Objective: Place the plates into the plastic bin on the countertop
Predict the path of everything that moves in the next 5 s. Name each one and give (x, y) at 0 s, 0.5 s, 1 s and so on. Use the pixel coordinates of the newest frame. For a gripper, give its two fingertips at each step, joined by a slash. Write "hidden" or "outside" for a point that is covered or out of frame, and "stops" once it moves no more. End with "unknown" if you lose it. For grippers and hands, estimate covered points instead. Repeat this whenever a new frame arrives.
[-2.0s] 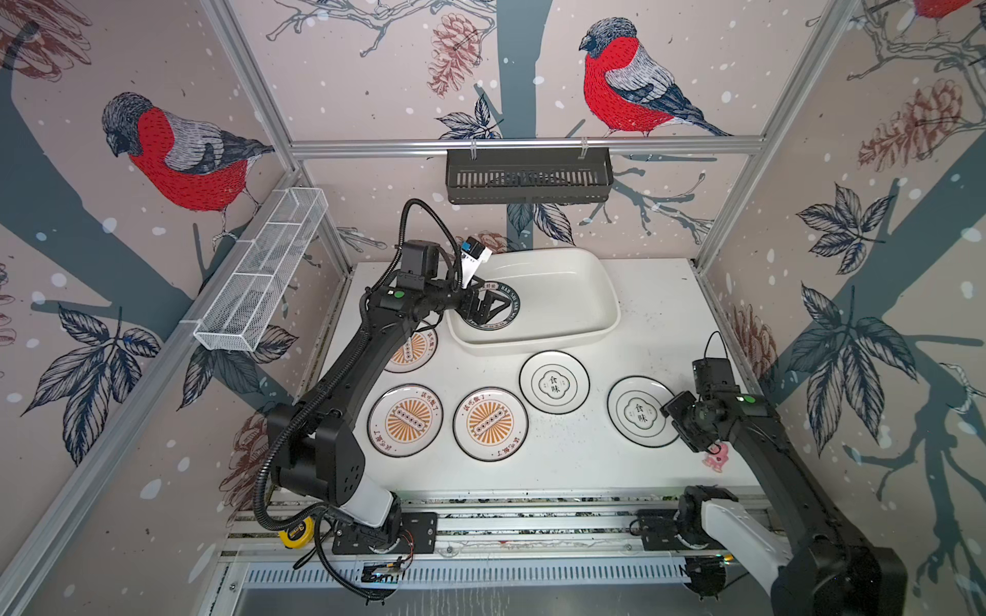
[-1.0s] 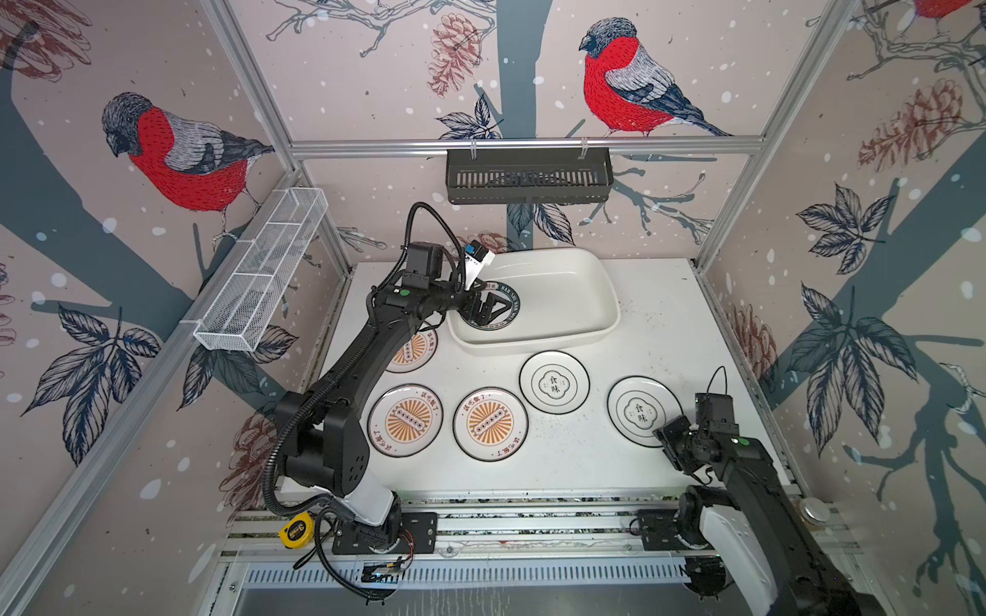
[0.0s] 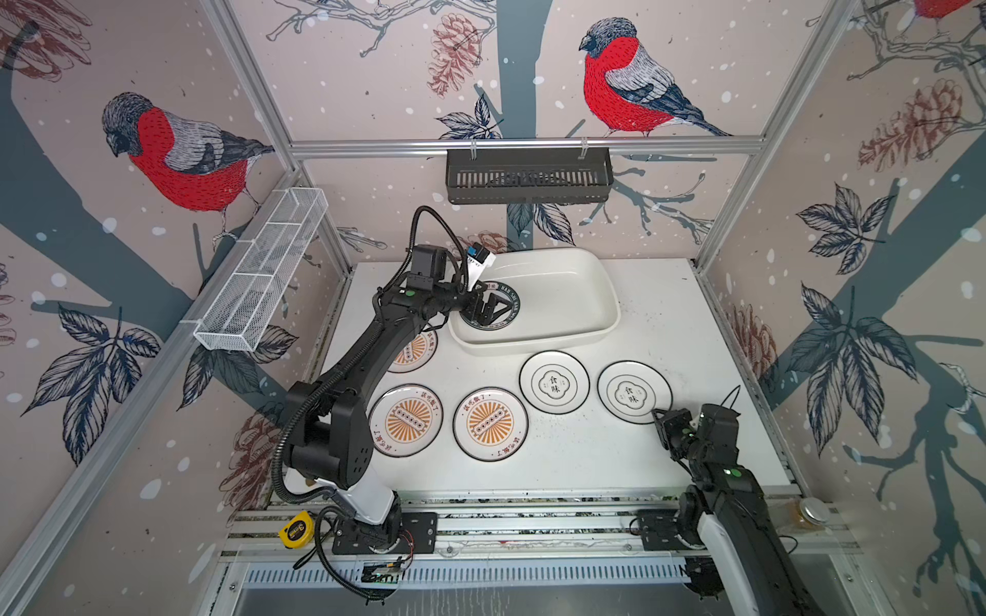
white plate with dark rim: (635, 391) (634, 388) (635, 387) (637, 391) (638, 387) (603, 357) (566, 325) (532, 298) (512, 291) (497, 288) (491, 293)
robot's left gripper: (488, 288)/(511, 305) (488, 287)/(512, 305) (489, 284)/(512, 301) (488, 276)/(512, 293) (479, 271)/(505, 285) (464, 270)/(492, 282) (457, 263)/(486, 277) (453, 266)/(482, 281) stops
robot's right gripper: (654, 413)/(656, 419) (654, 411)/(655, 415) (656, 411)/(656, 412) (661, 417)/(661, 418) (664, 407)/(665, 407) (654, 379)/(655, 380) (594, 325)/(595, 325) (563, 298)/(563, 298) (543, 293)/(544, 293) (525, 283)/(526, 284) (518, 291)/(519, 291)

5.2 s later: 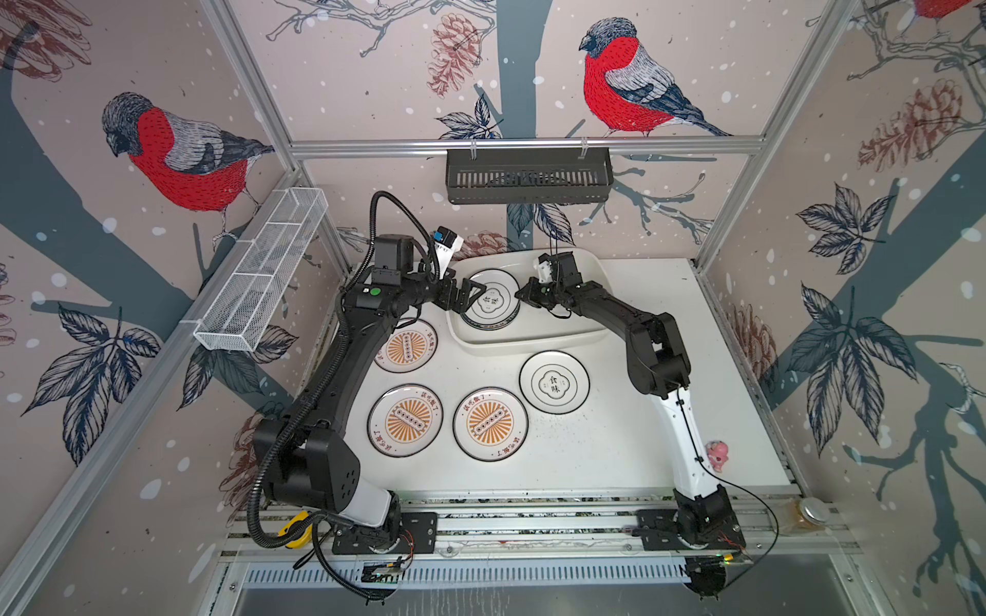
robot's left gripper: (456, 273)/(484, 288) (456, 271)/(485, 287) (457, 272)/(485, 287) (457, 271)/(485, 287) (457, 272)/(486, 288) (456, 271)/(484, 287) (462, 284)/(490, 303) (475, 287)/(501, 306) (484, 283)/(510, 302) stops
robot's right gripper: (519, 292)/(519, 293) (519, 293)/(521, 294) (518, 294)/(522, 297) (519, 295)/(525, 297) (516, 295)/(522, 297) (528, 288)/(536, 290) (574, 315)/(584, 316) (597, 380)/(608, 383) (598, 402)/(608, 408) (592, 391)/(600, 397) (587, 388)/(593, 393)

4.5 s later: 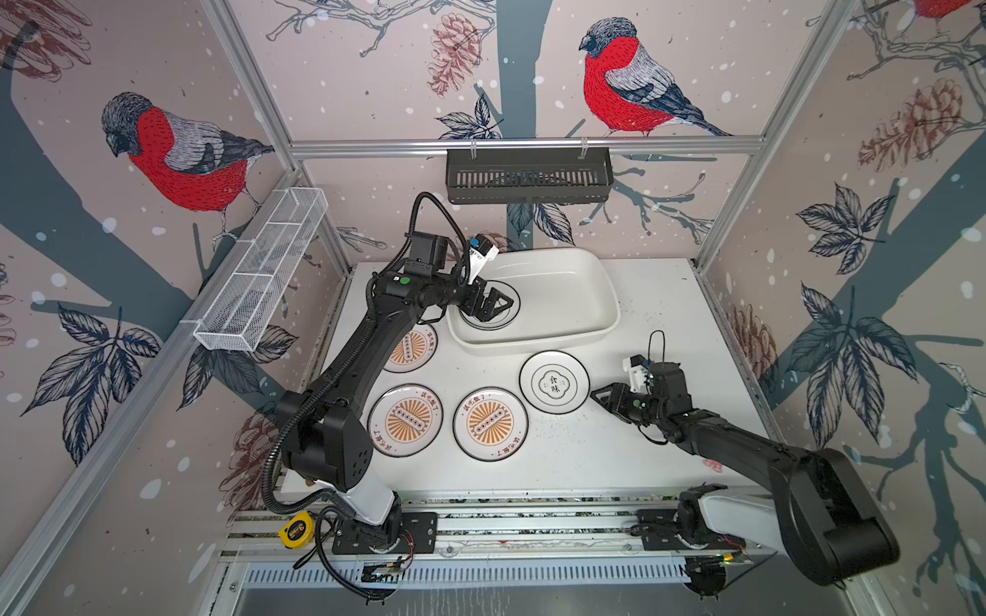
white plate with dark rim: (555, 382) (555, 382) (555, 382) (555, 382) (555, 384) (561, 386) (568, 391) (570, 382) (566, 358) (559, 334) (543, 309)
robot's left gripper: (487, 284)/(511, 303) (486, 285)/(511, 304) (486, 285)/(511, 304) (486, 286)/(511, 305) (485, 286)/(511, 305) (486, 285)/(511, 304) (486, 281)/(511, 300) (481, 279)/(509, 296) (463, 273)/(493, 290) (446, 284)/(478, 301) (440, 286)/(473, 305)
robot's right gripper: (592, 392)/(600, 398) (587, 389)/(594, 394) (582, 383)/(587, 386) (583, 383)/(586, 385) (586, 386)/(586, 387) (592, 387)/(592, 388) (600, 390)/(601, 391) (606, 393)/(606, 393) (608, 364)/(608, 365) (593, 333)/(594, 334) (574, 307)/(575, 307)

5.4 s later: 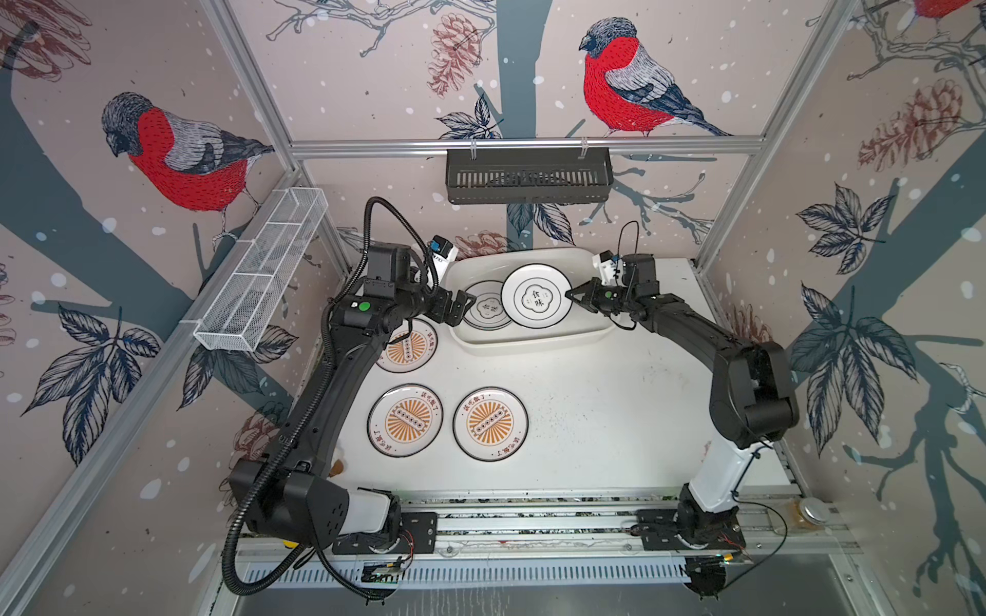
white plate with dark rim: (536, 296) (520, 290) (502, 291) (495, 297) stops
robot's left gripper: (440, 281)/(474, 299) (444, 278)/(477, 295) (450, 277)/(482, 295) (456, 278)/(487, 296) (459, 278)/(489, 296) (459, 277)/(489, 295) (459, 277)/(489, 295) (457, 281)/(488, 297) (451, 293)/(483, 307) (449, 306)/(480, 320) (448, 327)/(478, 344)
robot's right gripper: (568, 293)/(568, 294) (544, 283)/(544, 283) (529, 287)/(530, 287) (521, 291)/(522, 291) (520, 294)/(521, 295) (519, 295)/(524, 298) (521, 293)/(527, 296) (525, 297)/(528, 299) (530, 294)/(533, 295) (531, 294)/(534, 296) (553, 283)/(561, 285)

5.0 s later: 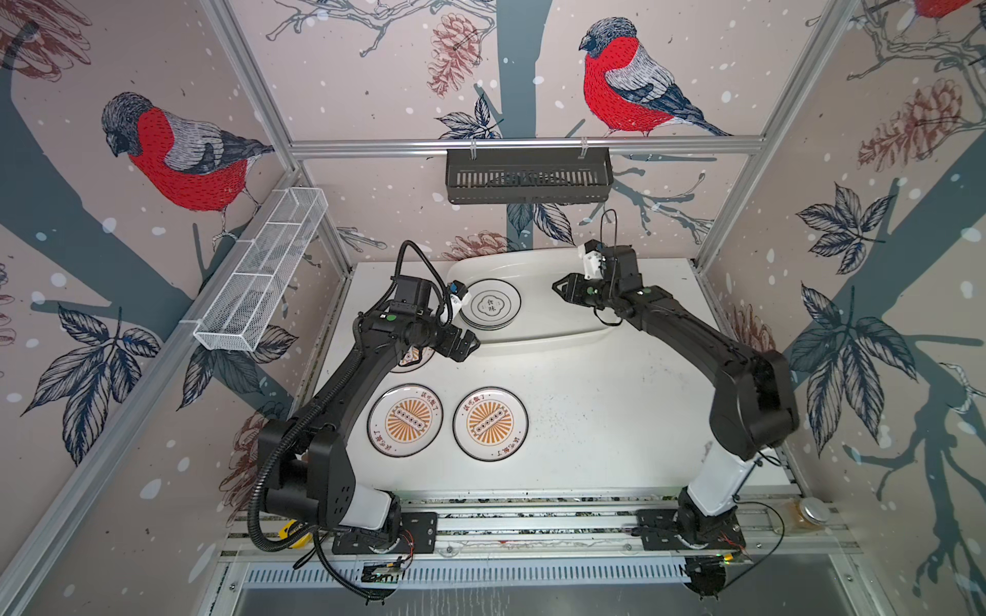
orange sunburst plate: (490, 423) (490, 423) (490, 423) (490, 423) (490, 423) (491, 423) (496, 426) (503, 422) (518, 404) (543, 370) (557, 346)
robot's left gripper: (450, 328)/(479, 344) (465, 306)/(491, 322) (473, 297)/(498, 312) (476, 298)/(501, 314) (477, 298)/(502, 315) (478, 299)/(502, 317) (478, 294)/(503, 313) (476, 285)/(503, 302) (478, 280)/(504, 296) (489, 299)/(512, 311) (501, 313)/(519, 318)
robot's right gripper: (554, 286)/(562, 288) (547, 382)/(556, 380) (540, 428)/(550, 428) (527, 429)/(536, 429) (521, 423)/(528, 424) (522, 419)/(526, 420) (530, 418)/(531, 418) (535, 414)/(536, 414) (551, 399)/(551, 399) (579, 366)/(580, 366) (594, 344)/(595, 345)

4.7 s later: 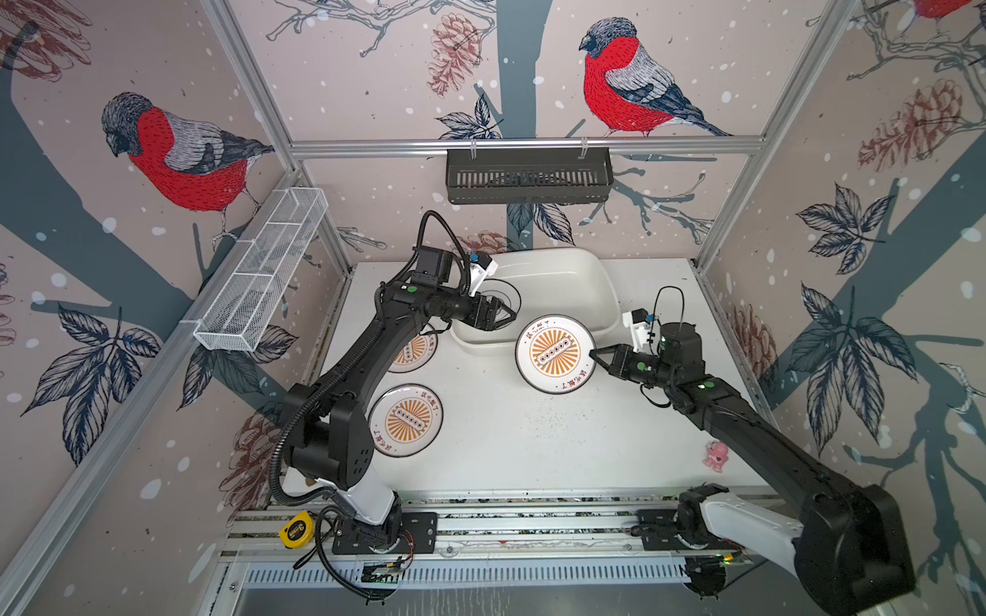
orange sunburst plate: (555, 354) (559, 339) (559, 332) (560, 330) (559, 325) (553, 302) (554, 288) (555, 283) (563, 291) (567, 294) (570, 297)
robot's left gripper: (494, 308)/(515, 316) (509, 314)/(525, 318) (518, 321)/(529, 323) (527, 323)/(530, 323) (527, 321)/(528, 321) (523, 291)/(524, 291) (527, 286)/(529, 285) (529, 286)/(530, 286) (539, 293)/(540, 292) (543, 297)/(545, 297) (546, 299)/(547, 298)
robot's right gripper: (590, 353)/(591, 354) (596, 338)/(596, 338) (595, 332)/(596, 332) (596, 329)/(597, 329) (592, 325)/(599, 328) (614, 315)/(623, 319) (627, 334)/(637, 339) (628, 340)/(638, 347) (626, 348)/(636, 354) stops

